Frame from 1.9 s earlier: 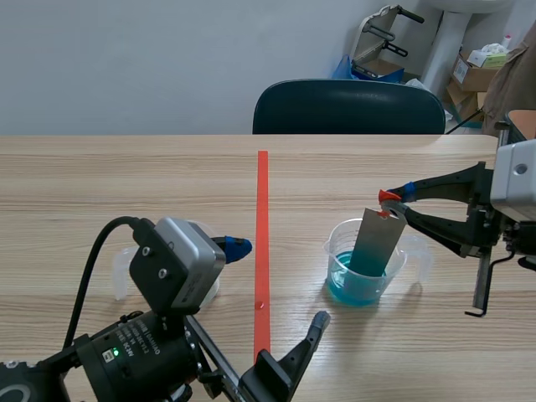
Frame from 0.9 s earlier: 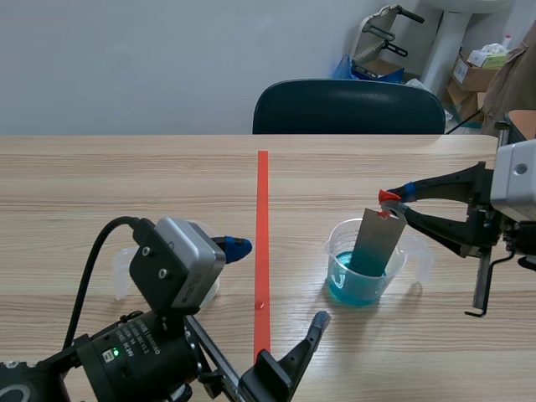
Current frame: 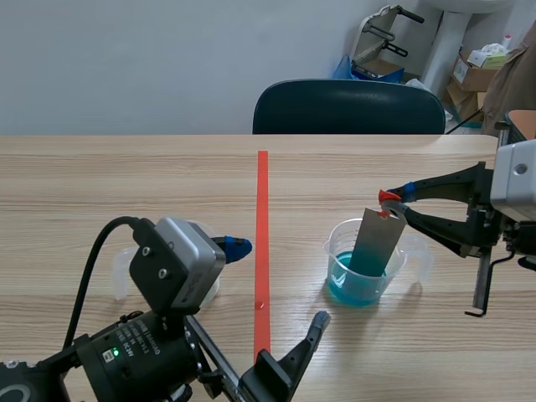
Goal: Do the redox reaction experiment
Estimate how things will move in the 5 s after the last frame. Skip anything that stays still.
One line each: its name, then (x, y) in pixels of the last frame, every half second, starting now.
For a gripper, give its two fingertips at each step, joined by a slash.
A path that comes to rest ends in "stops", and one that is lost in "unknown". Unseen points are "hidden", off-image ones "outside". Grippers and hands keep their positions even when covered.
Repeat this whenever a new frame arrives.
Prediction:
rectangular metal strip: (374, 246) (376, 222) (383, 201) (385, 179) (391, 174) (397, 169) stops
robot's right gripper: (392, 199)/(392, 198) (401, 172)/(401, 170) (418, 129)/(418, 127) (420, 94)/(421, 92) (423, 72)/(423, 70) stops

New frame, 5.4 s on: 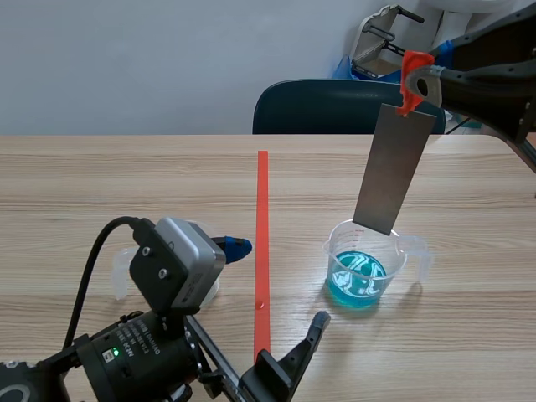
robot's left gripper: (249, 252)/(318, 313) (249, 252)/(318, 313) (250, 253)/(317, 311) (295, 258)/(295, 258) (329, 239)/(329, 239) (337, 224)/(337, 224) (336, 225)/(336, 225) (307, 266)/(307, 266) (272, 286)/(272, 286) (243, 266)/(303, 315) (241, 263)/(308, 320)

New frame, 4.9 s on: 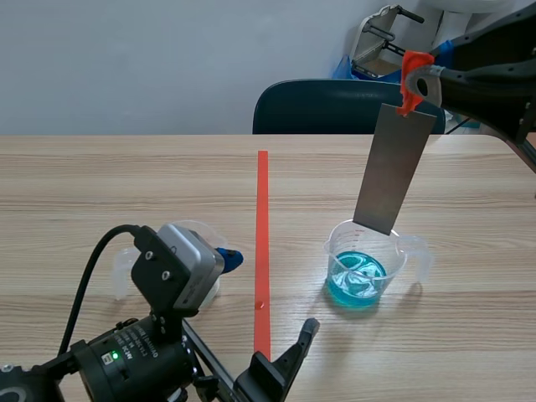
rectangular metal strip: (393, 168) (393, 168) (393, 168) (393, 168) (393, 168) (393, 168) (393, 168) (393, 168) (390, 177) (382, 199) (375, 221)
robot's right gripper: (422, 70)/(422, 68) (422, 70)/(422, 68) (422, 70)/(422, 68) (422, 70)/(422, 68) (422, 70)/(422, 68) (422, 70)/(422, 68) (422, 70)/(422, 68) (422, 70)/(422, 68) (420, 80)/(420, 78) (405, 111)/(406, 109) (395, 158)/(396, 156)

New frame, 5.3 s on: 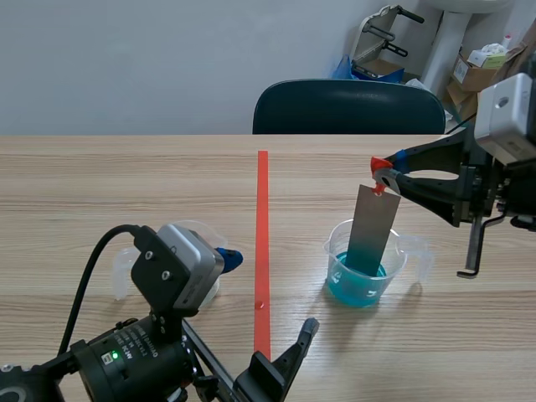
robot's right gripper: (384, 169)/(385, 167) (372, 185)/(373, 183) stops

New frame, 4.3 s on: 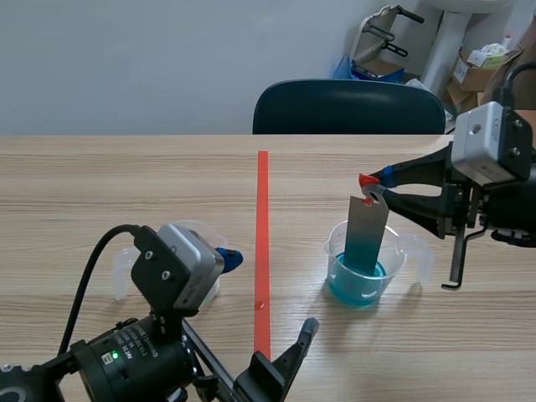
robot's right gripper: (372, 185)/(372, 183) (372, 185)/(372, 183) (372, 185)/(372, 183) (372, 185)/(372, 183) (372, 185)/(372, 183) (372, 185)/(372, 183) (372, 185)/(372, 183) (372, 185)/(372, 183) (372, 185)/(372, 183) (372, 185)/(372, 183) (385, 183)/(386, 182)

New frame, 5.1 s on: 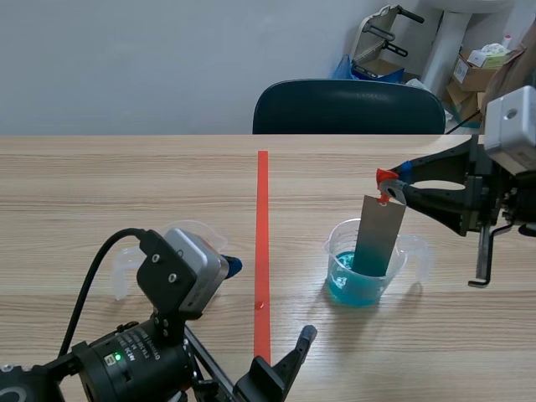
rectangular metal strip: (377, 239) (374, 204) (387, 185) (391, 172) stops
robot's right gripper: (391, 177)/(391, 176) (402, 133)/(402, 131) (426, 97)/(426, 95) (427, 83)/(427, 81) stops

